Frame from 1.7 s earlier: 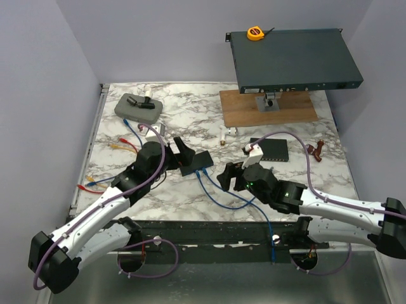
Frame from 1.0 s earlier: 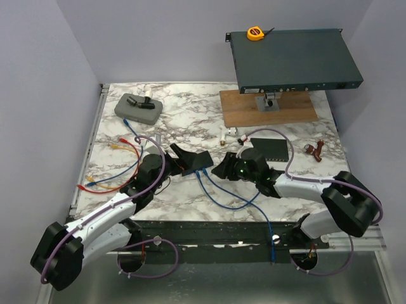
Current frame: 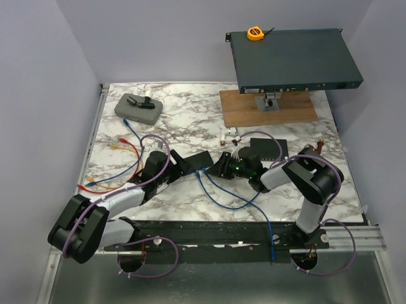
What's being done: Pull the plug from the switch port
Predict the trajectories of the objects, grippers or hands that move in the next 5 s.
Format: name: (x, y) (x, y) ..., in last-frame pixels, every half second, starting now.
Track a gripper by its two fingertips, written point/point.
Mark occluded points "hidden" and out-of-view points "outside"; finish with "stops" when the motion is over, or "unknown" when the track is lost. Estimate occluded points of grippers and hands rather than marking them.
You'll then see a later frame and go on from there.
robot's left gripper: (182, 171)/(192, 165) (183, 172)/(193, 165) (185, 172)/(194, 166) (186, 172)/(194, 166) (186, 172)/(194, 166) (186, 172)/(194, 166) (186, 172)/(194, 166) (187, 169)/(196, 165) (191, 171)/(198, 169) (193, 172)/(198, 171) (194, 174)/(198, 172)

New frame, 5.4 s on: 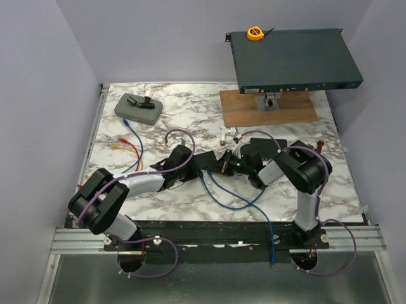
blue ethernet cable: (253, 205) (254, 206) (254, 208) (255, 210) (255, 212) (255, 212) (255, 212) (253, 213) (251, 213) (253, 205) (255, 197)
blue ethernet cable: (235, 209) (235, 210) (235, 210) (235, 211) (235, 212) (235, 212) (235, 212) (234, 211) (233, 211) (228, 218) (223, 225)
robot's left gripper: (195, 173)/(200, 172) (196, 174)/(201, 172) (197, 174)/(201, 172) (197, 173)/(201, 171) (196, 173)/(201, 170) (190, 173)/(198, 169) (180, 181)/(187, 177) (177, 183)/(184, 179) (177, 181)/(184, 177) (178, 178)/(185, 174) (178, 177)/(185, 174)
robot's right gripper: (208, 169)/(208, 169) (208, 170)/(209, 170) (209, 171)/(209, 171) (209, 176)/(209, 176) (212, 172)/(217, 174) (210, 177)/(222, 173) (213, 195)/(226, 187) (216, 189)/(218, 187) (218, 171)/(218, 171) (227, 152)/(227, 152) (230, 147)/(230, 146)

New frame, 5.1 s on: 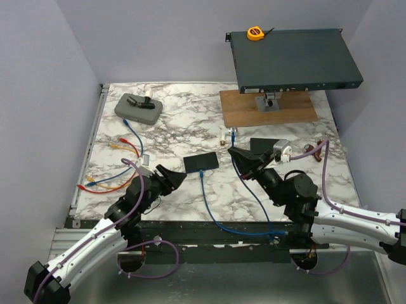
blue ethernet cable: (255, 196) (255, 186) (247, 184) (263, 191) (269, 188) (265, 186) (269, 182) (271, 176) (263, 174) (247, 179) (231, 175)
robot's left gripper: (178, 177)/(185, 174) (178, 179)/(185, 175) (177, 179)/(185, 175) (178, 180)/(185, 176) (178, 179)/(185, 176) (178, 181)/(185, 177) (178, 181)/(185, 177) (178, 180)/(185, 176) (178, 180)/(185, 177) (177, 181)/(184, 177) (169, 163)/(179, 162)
robot's right gripper: (230, 147)/(230, 147) (223, 134)/(223, 134) (207, 137)/(208, 137) (219, 173)/(219, 173) (230, 146)/(230, 146) (231, 160)/(231, 160) (238, 144)/(238, 143) (243, 128)/(244, 128) (245, 118)/(246, 118) (223, 124)/(224, 123) (215, 134)/(215, 134)

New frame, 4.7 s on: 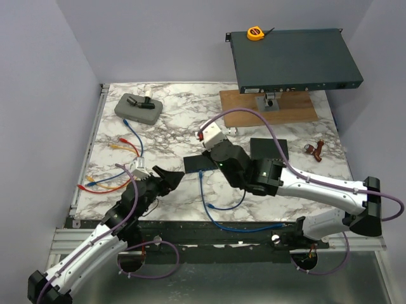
blue ethernet cable: (240, 181) (223, 170) (212, 181) (208, 188) (189, 173) (148, 148) (128, 158) (126, 164) (126, 169) (128, 170) (130, 170)
robot's left gripper: (174, 176)/(182, 172) (177, 156)/(185, 163) (197, 153)/(202, 168) (204, 164)/(205, 168) (200, 156)/(200, 156) (123, 112)/(123, 112) (102, 143)/(102, 143) (90, 157)/(94, 152) (101, 142)/(115, 124) (173, 164)/(190, 158) (168, 163)/(183, 155)
robot's right gripper: (215, 141)/(216, 140) (212, 135)/(212, 135) (201, 144)/(202, 144) (197, 147)/(197, 147) (196, 154)/(212, 137) (225, 151)/(245, 137) (216, 173)/(234, 159) (218, 176)/(235, 164) (213, 178)/(231, 166) (207, 178)/(225, 173) (211, 173)/(222, 173)

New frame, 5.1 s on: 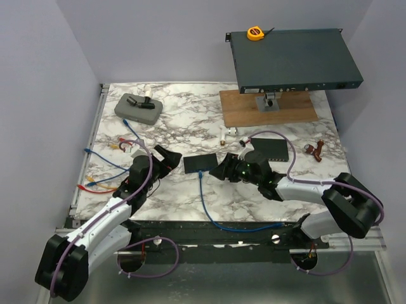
robot's left gripper: (167, 163)/(180, 154) (170, 163)/(182, 154) (179, 165)/(190, 158) (189, 167)/(199, 162) (191, 172)/(200, 167) (179, 165)/(189, 159) (190, 149)/(199, 145) (188, 155)/(197, 151) (191, 149)/(200, 146) (193, 152)/(202, 149) (193, 152)/(202, 149)
robot's right gripper: (210, 172)/(219, 173) (208, 174)/(214, 174) (207, 176)/(212, 177) (212, 172)/(218, 172) (214, 167)/(220, 168) (215, 167)/(222, 167) (209, 174)/(215, 175) (206, 172)/(211, 174) (206, 169)/(211, 172) stops

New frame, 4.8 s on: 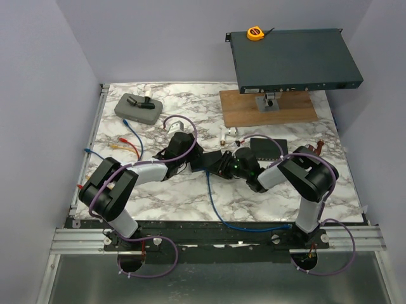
robot's left gripper: (193, 152)/(202, 149) (194, 152)/(202, 149) (194, 153)/(203, 150) (194, 157)/(203, 154) (194, 175)/(203, 173) (197, 174)/(201, 173) (199, 171)/(202, 170) (199, 169)/(202, 169) (196, 171)/(202, 169) (178, 172)/(188, 166) (168, 184)/(177, 178)
robot's right gripper: (208, 168)/(210, 169) (208, 168)/(210, 169) (207, 169)/(208, 169) (207, 170)/(207, 170) (207, 170)/(207, 171) (207, 171)/(207, 171) (207, 174)/(207, 174) (208, 177)/(208, 177) (208, 169)/(216, 172) (209, 197)/(219, 192) (205, 203)/(213, 198)

